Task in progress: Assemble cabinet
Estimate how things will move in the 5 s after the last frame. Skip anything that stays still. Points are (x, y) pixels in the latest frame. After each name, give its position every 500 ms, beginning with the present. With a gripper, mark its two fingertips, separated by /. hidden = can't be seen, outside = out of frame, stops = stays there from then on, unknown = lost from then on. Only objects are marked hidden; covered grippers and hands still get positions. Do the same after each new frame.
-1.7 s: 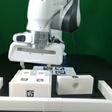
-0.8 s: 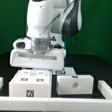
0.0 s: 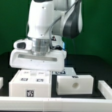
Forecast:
white cabinet body with doors: (32, 84) (32, 84) (32, 84) (34, 85) (34, 85) (34, 85) (34, 85) (34, 85) (34, 85) (32, 85) (31, 83)
gripper: (27, 79)/(44, 81) (26, 80)/(43, 81) (32, 80)/(37, 81) (35, 79)/(35, 79) (32, 78)/(35, 78) (21, 77)/(36, 78) (20, 78)/(37, 78) (18, 82)/(35, 81) (21, 82)/(35, 81) (26, 82)/(31, 82) (26, 74)/(32, 74)

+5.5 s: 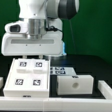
white cabinet body with doors: (29, 80) (29, 80) (32, 77) (32, 77) (33, 75) (34, 75) (33, 77) stops
gripper: (29, 67)/(35, 67) (29, 67)/(34, 67) (33, 61)/(38, 61) (33, 62)/(38, 61) (36, 55)/(41, 55) (36, 55)/(41, 55) (37, 48)/(40, 48) (35, 51)/(43, 50) (55, 59)/(76, 60) (57, 60)/(78, 61) (63, 62)/(80, 66)

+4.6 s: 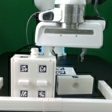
white cabinet top block with hole: (75, 85) (75, 85) (75, 85) (75, 85) (75, 85) (75, 85) (73, 84) (72, 79) (77, 69) (75, 66) (71, 66)
gripper: (57, 60)/(78, 61) (64, 63)/(81, 67) (67, 63)/(79, 69) (65, 73)/(76, 81) (63, 75)/(75, 83) (62, 77)/(73, 86) (63, 79)/(70, 85) (64, 76)/(69, 80) (70, 62)/(78, 64) (72, 62)/(80, 66) (66, 60)/(74, 66)

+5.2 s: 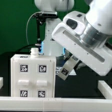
white cabinet top block with hole: (69, 66) (68, 74) (66, 79) (64, 81) (62, 82) (62, 82) (62, 82) (62, 82) (63, 83) (63, 83) (63, 84)
gripper: (68, 62)/(75, 67) (69, 70)/(75, 76) (68, 66)/(78, 76) (70, 61)/(84, 75) (62, 66)/(78, 78) (64, 68)/(81, 78) (63, 71)/(81, 78) (56, 72)/(74, 76) (50, 77)/(68, 81) (52, 77)/(70, 82) (55, 77)/(73, 82)

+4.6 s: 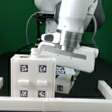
white cabinet top block with hole: (63, 83) (63, 84) (64, 84) (64, 83) (65, 78) (72, 78) (73, 73) (74, 71) (66, 81) (63, 92) (63, 92)
gripper: (53, 77)/(71, 81) (55, 79)/(73, 83) (54, 82)/(72, 86) (56, 83)/(71, 87) (58, 77)/(73, 82) (67, 77)/(81, 84) (71, 67)/(81, 77) (77, 60)/(84, 73) (79, 54)/(87, 71) (80, 53)/(88, 70) (80, 43)/(89, 60)

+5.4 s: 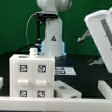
white cabinet body with doors: (32, 78) (32, 78) (32, 78) (32, 78) (33, 78) (33, 78) (33, 78) (33, 78) (32, 78) (25, 78) (18, 77)
gripper: (80, 45)/(90, 62) (85, 49)/(101, 61) (70, 54)/(90, 60) (57, 55)/(79, 59) (67, 60)/(88, 64) (66, 60)/(88, 65) (66, 59)/(88, 63) (70, 60)/(91, 64) (60, 62)/(82, 66) (44, 63)/(66, 67) (48, 62)/(70, 67)

